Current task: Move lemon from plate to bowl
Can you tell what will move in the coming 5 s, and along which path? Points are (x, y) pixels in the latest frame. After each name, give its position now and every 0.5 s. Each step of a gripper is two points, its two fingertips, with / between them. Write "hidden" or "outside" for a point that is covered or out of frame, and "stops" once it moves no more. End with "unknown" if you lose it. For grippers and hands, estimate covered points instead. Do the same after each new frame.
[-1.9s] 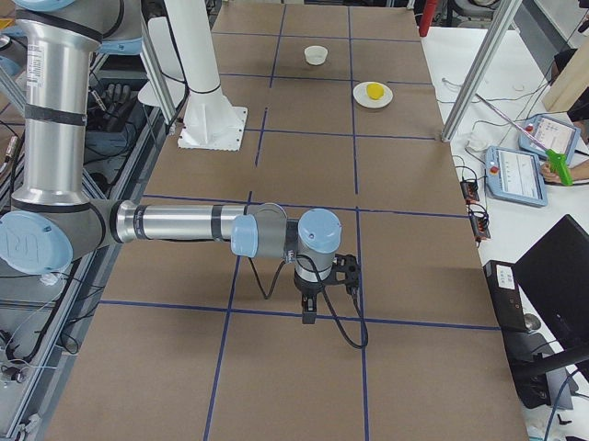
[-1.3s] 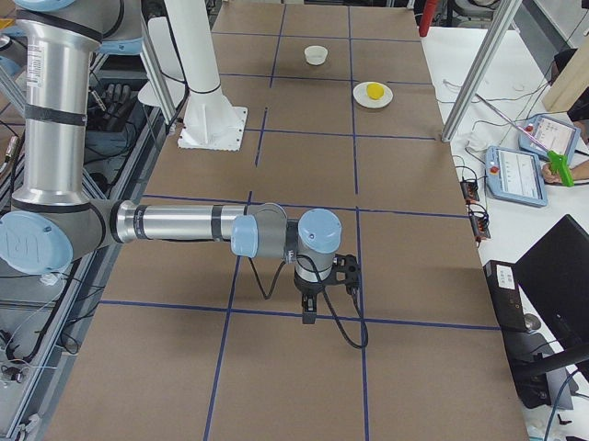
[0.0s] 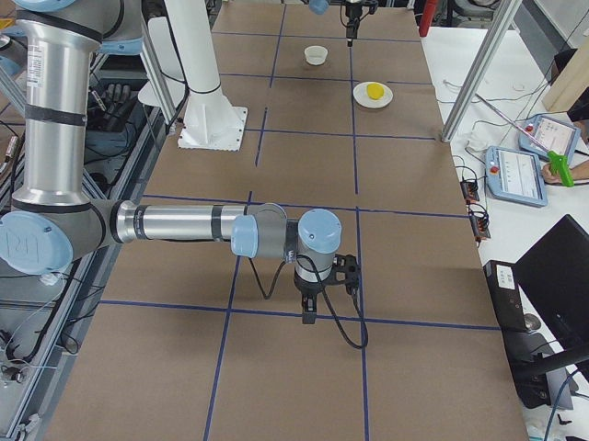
yellow lemon: (375, 91) (375, 91) (375, 91) (375, 91) (375, 91) (375, 90) (378, 86) (364, 71) (347, 53) (330, 43) (318, 46)
right gripper: (350, 47)/(351, 41) (363, 67)/(365, 61) (373, 81)/(375, 75) (374, 88)/(376, 82) (373, 93)/(375, 87) (373, 98)/(374, 90) (376, 93)/(377, 86) (363, 77)/(363, 71) (345, 60)/(346, 53) (329, 50)/(329, 43) (317, 52)/(317, 46)

